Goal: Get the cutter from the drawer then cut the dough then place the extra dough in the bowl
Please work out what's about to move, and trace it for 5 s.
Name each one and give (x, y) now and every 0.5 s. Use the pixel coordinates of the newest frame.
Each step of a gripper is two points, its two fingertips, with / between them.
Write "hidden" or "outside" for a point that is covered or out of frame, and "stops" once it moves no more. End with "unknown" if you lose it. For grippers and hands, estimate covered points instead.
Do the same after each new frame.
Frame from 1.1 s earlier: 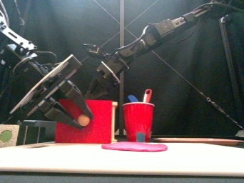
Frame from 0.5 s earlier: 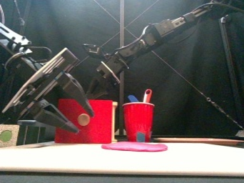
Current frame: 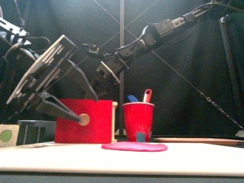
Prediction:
robot's left gripper: (71, 113)/(90, 91) (69, 82)/(80, 56) (73, 43)/(67, 16) (67, 49)/(60, 32) (61, 45)/(50, 30) (59, 49)/(49, 35) (59, 49)/(49, 35) (59, 50)/(48, 37) (58, 53)/(47, 40) (56, 58)/(45, 45) (55, 61)/(44, 48)
robot's right gripper: (91, 101)/(91, 101) (90, 100)/(90, 100) (85, 93)/(85, 93) (86, 64)/(86, 65) (87, 69)/(90, 75) (87, 88)/(90, 92) (88, 99)/(92, 101) (87, 107)/(91, 108) (86, 104)/(88, 104) (85, 80)/(87, 82) (99, 50)/(100, 53)

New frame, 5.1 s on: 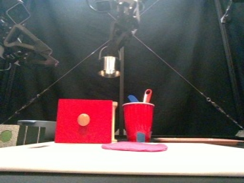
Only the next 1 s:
round metal dough cutter: (109, 63) (155, 84) (187, 110)
robot's left gripper: (54, 62)/(44, 49) (57, 65)/(50, 53) (63, 66)/(60, 56)
robot's right gripper: (108, 45)/(109, 49) (153, 62)/(152, 66) (183, 87)/(180, 90)

